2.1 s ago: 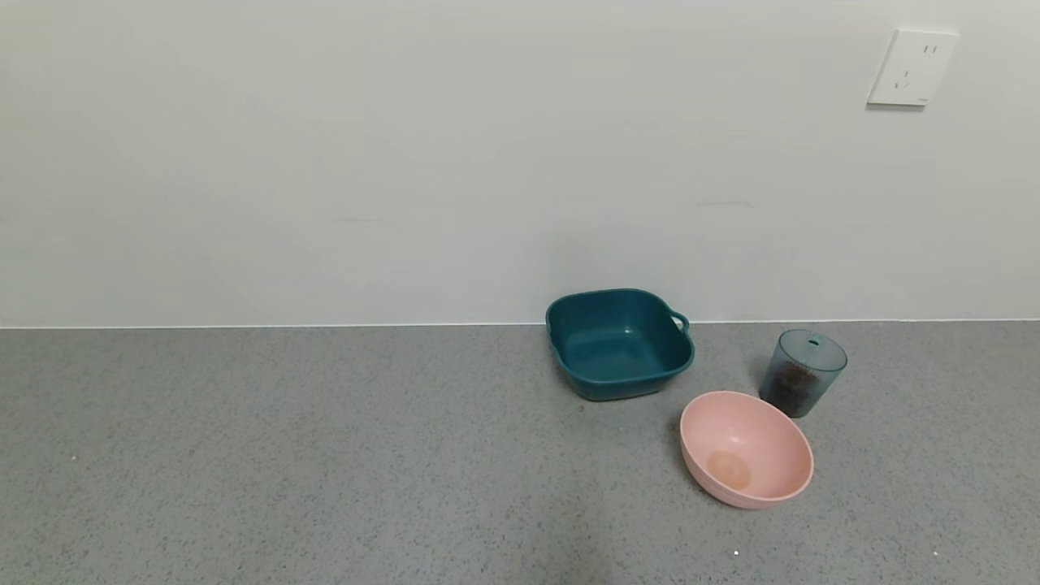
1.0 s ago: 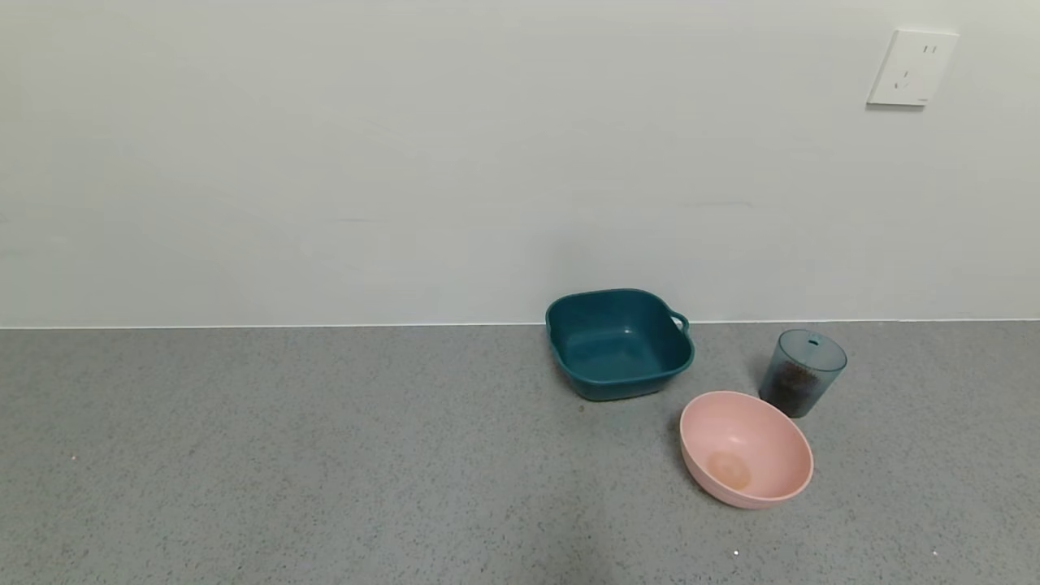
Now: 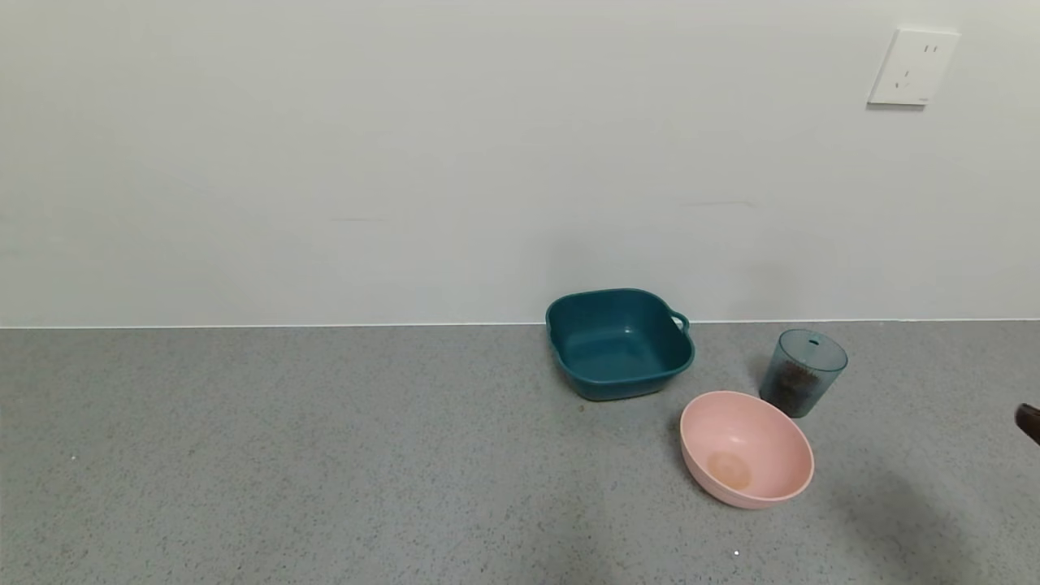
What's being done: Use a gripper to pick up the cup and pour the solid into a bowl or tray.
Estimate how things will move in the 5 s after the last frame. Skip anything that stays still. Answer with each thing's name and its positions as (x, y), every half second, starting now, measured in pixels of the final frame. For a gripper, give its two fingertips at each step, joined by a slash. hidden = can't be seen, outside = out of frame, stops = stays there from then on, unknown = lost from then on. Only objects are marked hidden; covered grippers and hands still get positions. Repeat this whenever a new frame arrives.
robot's right gripper: (1021, 412)/outside (873, 396)/(963, 391) (827, 401)/(905, 403) (811, 414)/(885, 417) (805, 409)/(875, 412) (797, 415)/(862, 414) (794, 419)/(855, 416) (786, 400)/(846, 395) (778, 388)/(836, 383) (771, 379)/(828, 374) (765, 372)/(822, 367)

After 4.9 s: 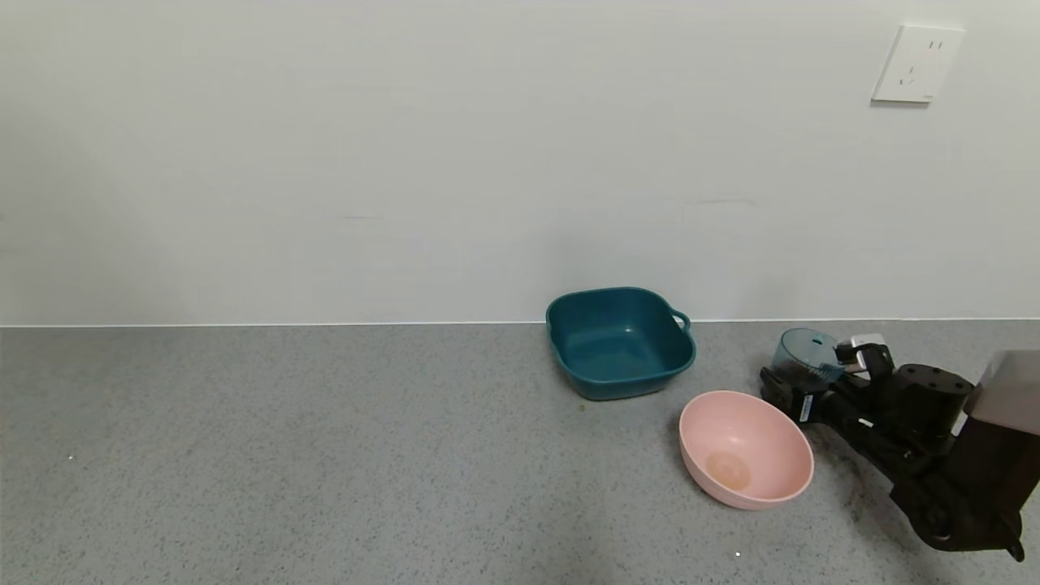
translucent blue cup: (803, 372) (802, 372) (801, 372) (811, 363) (834, 343) (854, 314) (850, 315) (838, 340) (824, 365) (821, 381) (821, 385)
brown coffee beans: (793, 388) (793, 388) (793, 388) (803, 379) (826, 361) (849, 332) (847, 330) (838, 350) (825, 372) (821, 388) (817, 394)
robot's right gripper: (767, 372)/(824, 367) (768, 371)/(814, 367) (769, 371)/(814, 367) (778, 365)/(825, 360) (799, 350)/(850, 342) (817, 328)/(873, 304) (816, 338)/(867, 300) (810, 367)/(853, 321) (803, 390)/(837, 338) (810, 406)/(832, 350) (815, 403)/(829, 347)

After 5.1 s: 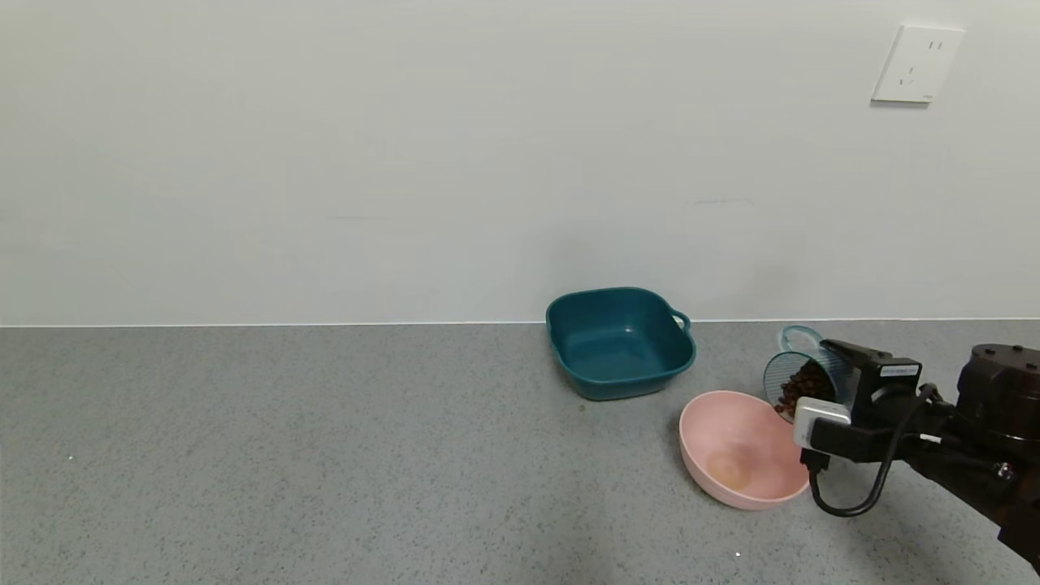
brown coffee beans: (816, 395) (808, 401) (799, 407) (788, 416) (775, 428) (762, 439) (757, 445) (755, 448) (753, 450) stops
robot's right gripper: (815, 403)/(827, 347) (816, 402)/(820, 347) (808, 407)/(809, 353) stops

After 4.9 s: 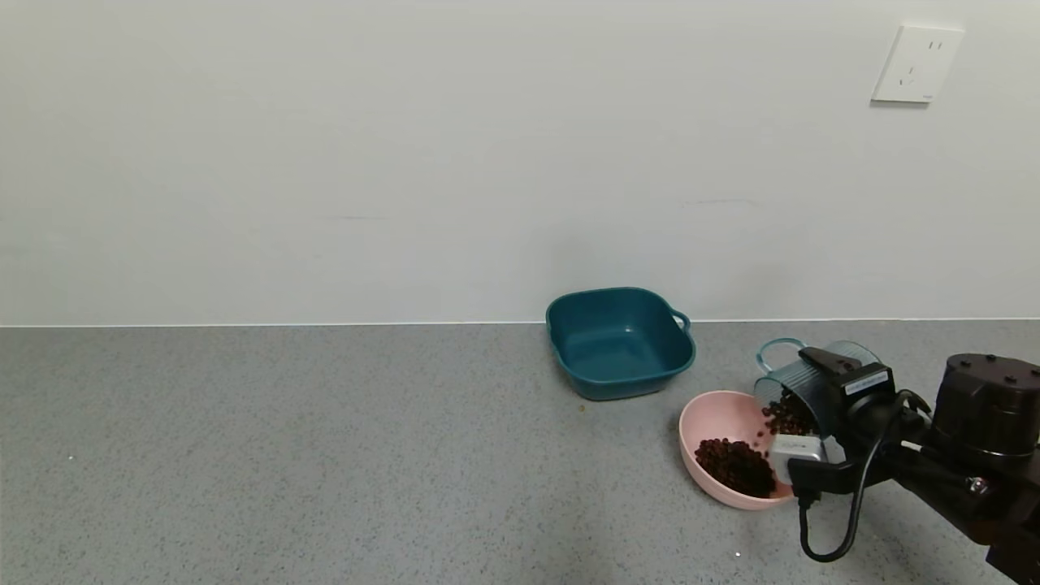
translucent blue cup: (817, 393) (822, 401) (821, 397) (824, 389) (839, 385) (839, 372) (833, 357) (825, 342) (798, 332) (780, 335) (777, 338)
robot's right gripper: (820, 406)/(808, 355) (820, 418)/(820, 362) (813, 419)/(831, 362) (813, 412)/(847, 359) (825, 407)/(875, 366) (821, 403)/(882, 385) (811, 368)/(870, 365) (789, 344)/(844, 343) (768, 329)/(818, 329) (752, 334)/(800, 333) (744, 336)/(795, 335)

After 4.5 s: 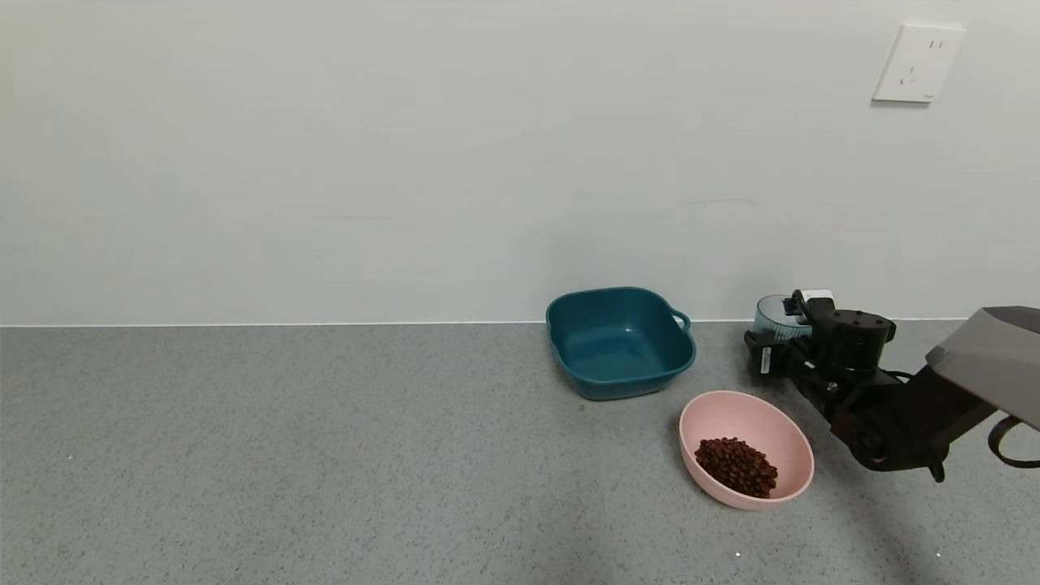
robot's right gripper: (753, 334)/(801, 333) (745, 336)/(795, 335) (744, 336)/(800, 335) (747, 341)/(807, 338) (767, 332)/(832, 329) (822, 324)/(900, 317) (934, 338)/(1030, 326) outside outside outside outside

